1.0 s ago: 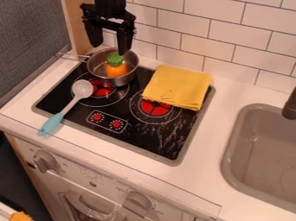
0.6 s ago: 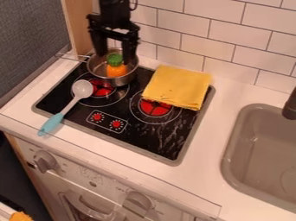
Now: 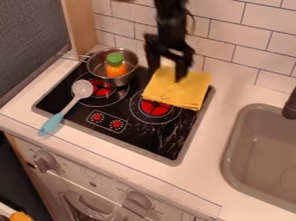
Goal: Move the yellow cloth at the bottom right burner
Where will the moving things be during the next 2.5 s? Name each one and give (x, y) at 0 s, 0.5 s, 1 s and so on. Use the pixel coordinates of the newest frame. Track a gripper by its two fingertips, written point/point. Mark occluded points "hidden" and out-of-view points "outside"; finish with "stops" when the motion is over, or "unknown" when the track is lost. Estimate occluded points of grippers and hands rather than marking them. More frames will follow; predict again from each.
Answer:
yellow cloth: (178, 88) (177, 89) (169, 101) (152, 129) (143, 142) (143, 142)
black robot gripper: (153, 73)/(179, 81) (160, 81)/(184, 92) (151, 93)/(175, 107) (132, 120)/(155, 137) (120, 134)/(144, 150) (116, 115)/(141, 128)

